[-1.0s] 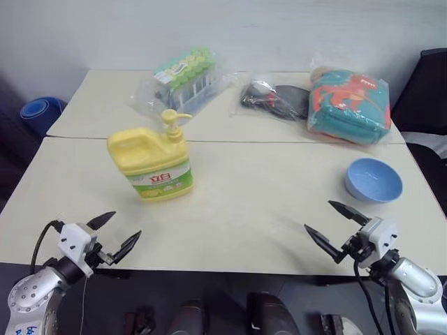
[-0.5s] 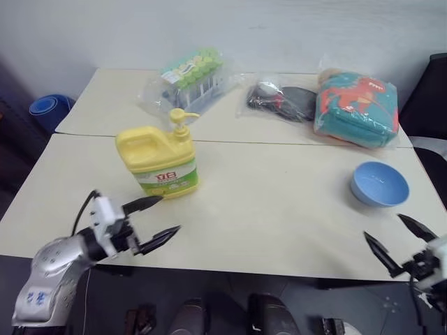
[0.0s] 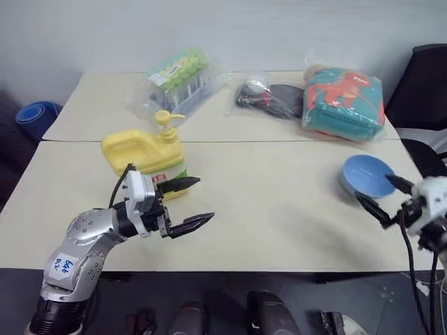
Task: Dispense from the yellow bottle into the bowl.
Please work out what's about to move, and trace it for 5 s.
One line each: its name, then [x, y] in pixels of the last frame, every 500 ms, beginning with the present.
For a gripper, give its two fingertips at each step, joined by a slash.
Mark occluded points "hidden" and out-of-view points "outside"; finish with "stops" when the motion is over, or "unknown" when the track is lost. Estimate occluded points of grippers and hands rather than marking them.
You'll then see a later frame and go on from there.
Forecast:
blue bowl: [368, 177] [374, 180] [353, 168] [272, 126] [240, 122] [208, 117] [193, 115] [188, 116] [182, 119] [214, 124] [247, 129]
left gripper: [200, 179]/[214, 214] [200, 180]/[216, 214] [192, 166]/[205, 195] [161, 104]/[164, 109] [164, 99]/[166, 103] [167, 93]/[169, 97] [167, 95]/[170, 97] [164, 99]/[166, 102] [159, 104]/[161, 107] [161, 115]/[163, 118] [162, 127]/[165, 129]
right gripper: [354, 192]/[385, 175] [336, 186]/[357, 176] [331, 177]/[337, 173] [261, 149]/[269, 141] [235, 145]/[240, 137] [208, 141]/[211, 132] [196, 140]/[198, 130] [192, 141]/[194, 132] [187, 144]/[189, 134] [216, 147]/[218, 138] [245, 151]/[248, 143]

